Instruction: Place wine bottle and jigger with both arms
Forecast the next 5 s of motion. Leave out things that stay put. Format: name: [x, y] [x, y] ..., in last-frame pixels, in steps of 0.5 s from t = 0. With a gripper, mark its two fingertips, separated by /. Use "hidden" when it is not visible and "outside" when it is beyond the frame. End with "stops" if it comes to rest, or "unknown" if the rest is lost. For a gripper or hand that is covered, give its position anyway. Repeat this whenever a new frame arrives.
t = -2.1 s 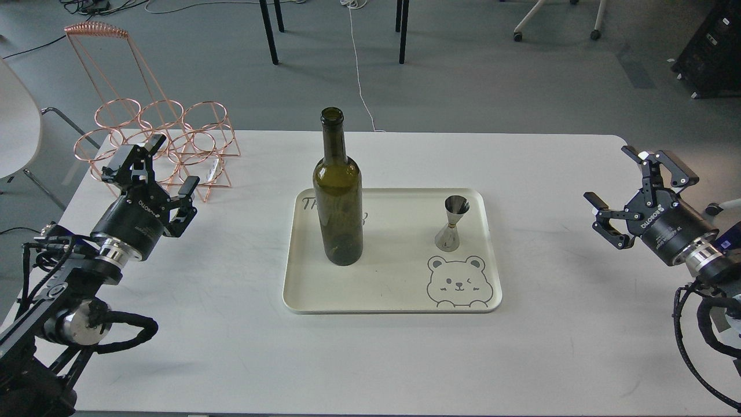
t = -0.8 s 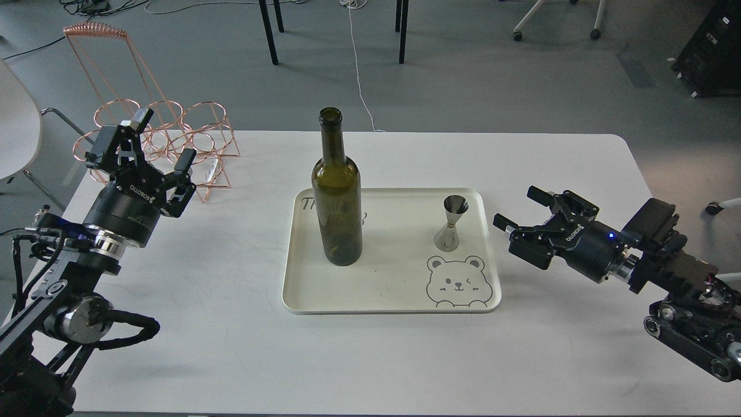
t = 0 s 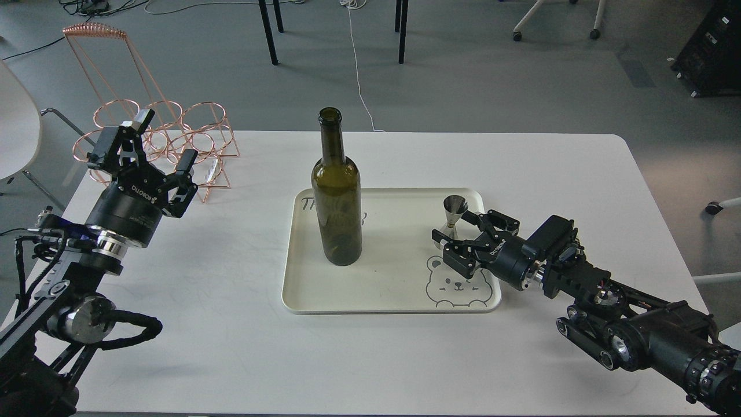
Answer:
steel jigger: [452, 224] [456, 219] [501, 189] [612, 201] [613, 213] [609, 219] stops
robot's left gripper: [147, 111]/[191, 147] [150, 111]/[194, 147] [150, 110]/[194, 146] [151, 109]/[194, 145] [150, 108]/[194, 145] [150, 108]/[194, 144] [150, 106]/[194, 143] [152, 104]/[196, 141] [180, 93]/[205, 128] [260, 147]/[227, 120] [338, 151]/[309, 120]
robot's right gripper: [434, 233]/[454, 217] [437, 217]/[441, 214] [495, 168]/[500, 166] [600, 188]/[605, 187] [599, 200]/[608, 199] [591, 206]/[610, 205] [585, 210]/[620, 208] [633, 237]/[668, 236] [630, 87]/[617, 127] [600, 109]/[576, 150] [604, 107]/[579, 149]

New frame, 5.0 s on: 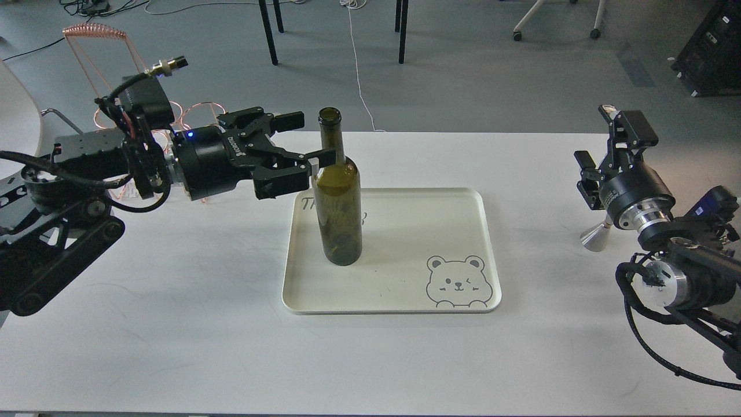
dark green wine bottle: [337, 195] [337, 195] [339, 196] [296, 104] [219, 59] [187, 63] [156, 78] [165, 73] [162, 80] [163, 83] [168, 95]
robot's left gripper: [334, 152]/[305, 121] [377, 141]/[352, 115] [372, 123]/[368, 120] outside outside outside outside outside outside outside outside

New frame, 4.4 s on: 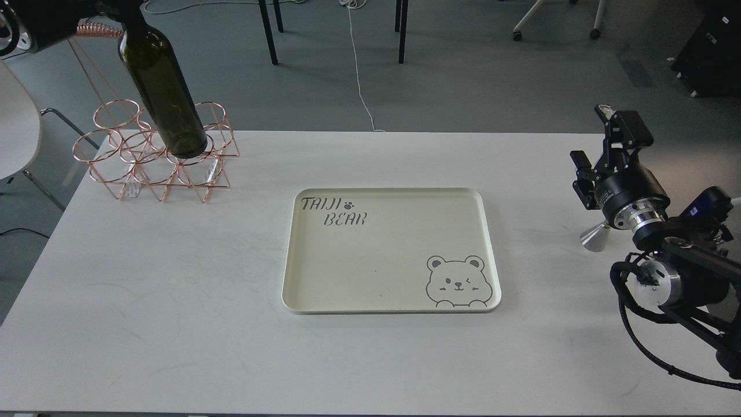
dark green wine bottle: [162, 81] [168, 93] [173, 105] [180, 116] [184, 124] [186, 129] stops
robot's left gripper: outside outside outside [171, 22]/[166, 21] [175, 39]/[169, 38] [190, 48]/[156, 40] [176, 38]/[172, 37] [191, 51]/[155, 43] [176, 46]/[176, 46] stops

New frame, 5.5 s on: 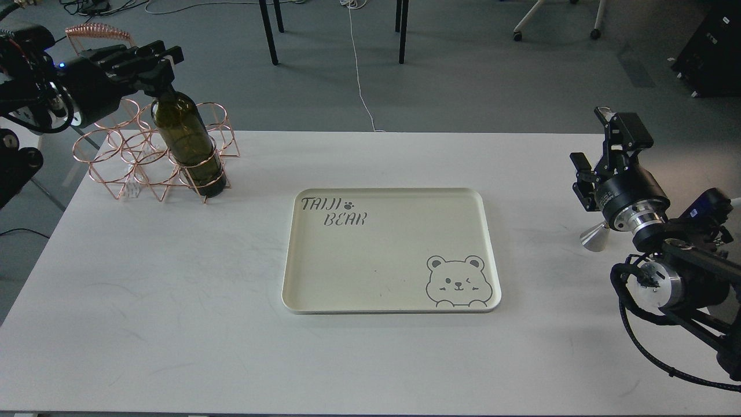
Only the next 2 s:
robot's left gripper: [186, 52]/[154, 44] [187, 51]/[143, 40] [147, 0]/outside outside unknown
robot's right gripper: [600, 109]/[576, 151] [600, 109]/[576, 151] [602, 109]/[577, 151] [586, 102]/[558, 145] unknown

